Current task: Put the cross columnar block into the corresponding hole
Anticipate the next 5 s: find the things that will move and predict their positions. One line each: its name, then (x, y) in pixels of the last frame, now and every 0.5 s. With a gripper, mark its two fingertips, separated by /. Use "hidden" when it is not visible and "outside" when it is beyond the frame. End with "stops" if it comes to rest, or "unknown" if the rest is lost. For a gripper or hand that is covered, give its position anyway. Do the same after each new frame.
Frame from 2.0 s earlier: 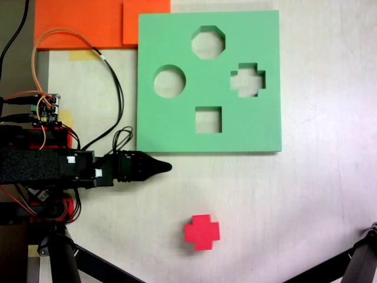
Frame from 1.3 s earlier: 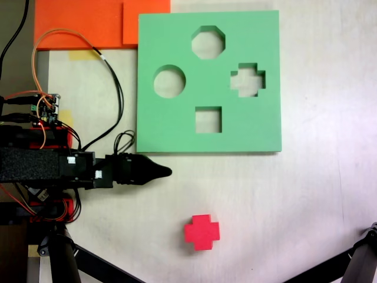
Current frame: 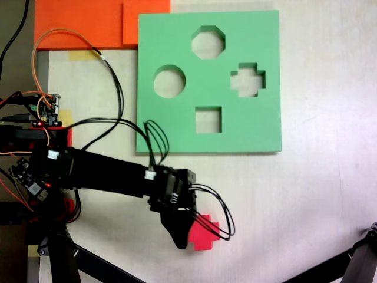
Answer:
red cross-shaped block: (202, 232) (202, 232) (202, 232) (202, 232) (203, 231) (212, 170) (227, 118) (236, 93) (242, 81) (245, 75) (246, 68)
black robot gripper: (183, 248)/(184, 208) (204, 256)/(202, 215) (203, 253)/(203, 216) (202, 250)/(204, 217) (200, 248)/(204, 218) (204, 186)/(210, 154) (218, 134)/(223, 101) (228, 110)/(231, 76) (242, 99)/(239, 65) (252, 92)/(243, 60) (252, 85)/(243, 53)

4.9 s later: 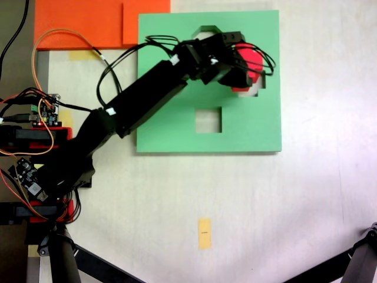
red cross-shaped block: (244, 67) (250, 72) (253, 70) (254, 70) (254, 69) (254, 65) (255, 64) (258, 66) (253, 71) (248, 74) (248, 74)
black robot gripper: (250, 85)/(242, 52) (259, 87)/(245, 56) (264, 84)/(248, 54) (266, 83)/(250, 53) (266, 83)/(250, 53) (265, 81)/(251, 49) (266, 80)/(253, 48) (269, 81)/(255, 50) (262, 86)/(249, 55) (254, 91)/(244, 58) (251, 93)/(244, 59)

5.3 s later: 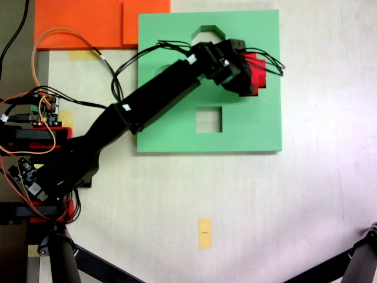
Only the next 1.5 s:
black robot gripper: (251, 93)/(243, 60) (249, 106)/(242, 58) (229, 132)/(222, 104) (209, 158)/(203, 150)

